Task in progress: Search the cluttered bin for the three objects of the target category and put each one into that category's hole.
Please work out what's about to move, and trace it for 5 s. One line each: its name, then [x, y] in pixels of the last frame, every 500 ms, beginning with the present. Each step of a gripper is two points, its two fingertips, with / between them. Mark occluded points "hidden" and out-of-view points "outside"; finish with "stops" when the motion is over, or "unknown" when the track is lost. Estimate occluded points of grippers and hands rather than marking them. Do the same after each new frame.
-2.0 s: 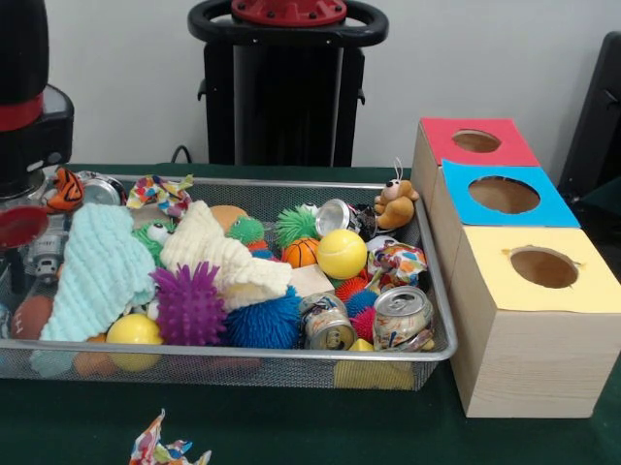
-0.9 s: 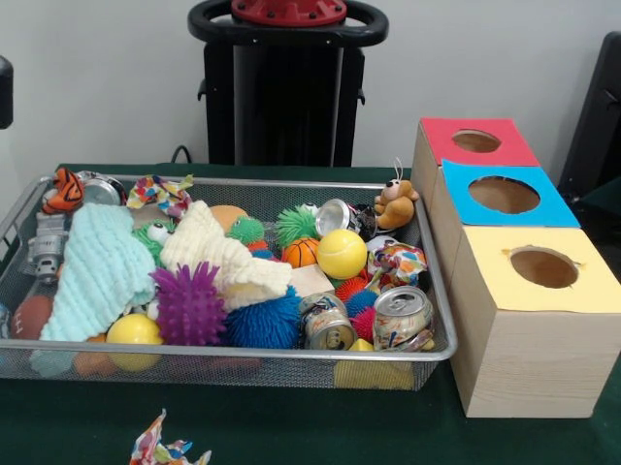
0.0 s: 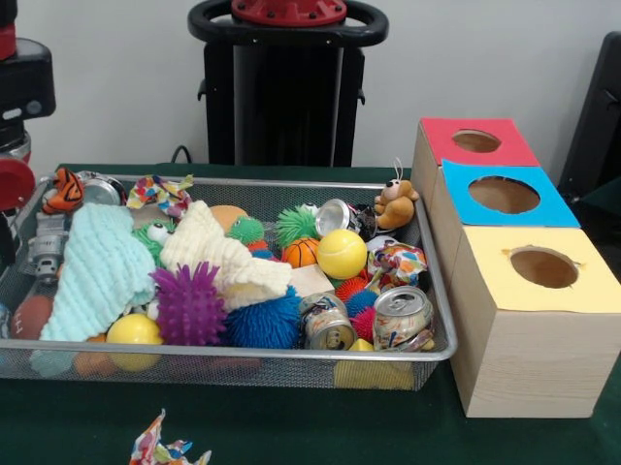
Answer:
gripper: [7, 258]/[7, 258] [53, 263]/[53, 263] [73, 281]/[73, 281] [60, 289]/[60, 289] [5, 296]/[5, 296] outside outside [1, 303]/outside [21, 310]/[6, 288] [24, 336]/[10, 313] [17, 345]/[2, 322]

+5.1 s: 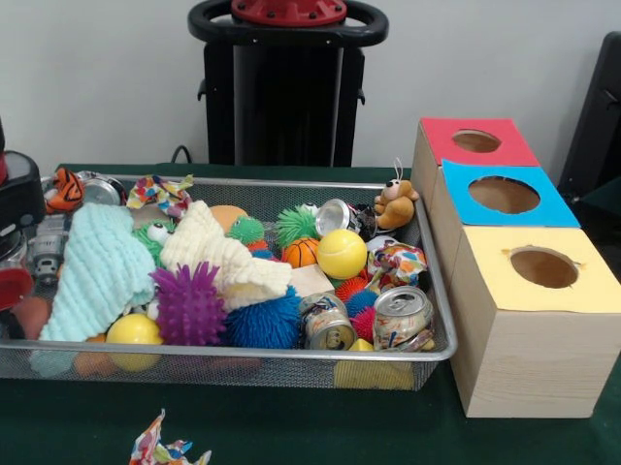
gripper: [17, 345]/[2, 322] [6, 332]/outside [11, 324]/outside [16, 324]/outside [11, 340]/outside [6, 342]/outside [1, 325]/[1, 325] [7, 328]/[7, 328] [5, 292]/[5, 292] [5, 250]/[5, 250] [8, 233]/[6, 226]

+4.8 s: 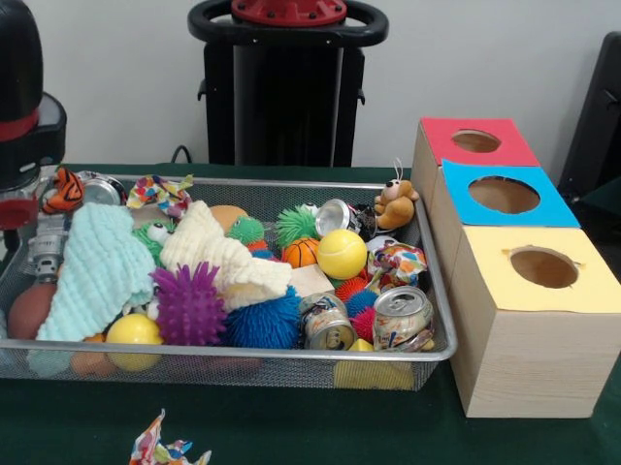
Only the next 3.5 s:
gripper: [5, 237]/[5, 237] outside [1, 246]/outside [28, 224]/[21, 203] [33, 215]/[27, 195] [46, 208]/[38, 189] [46, 203]/[36, 184] [54, 206]/[42, 188]

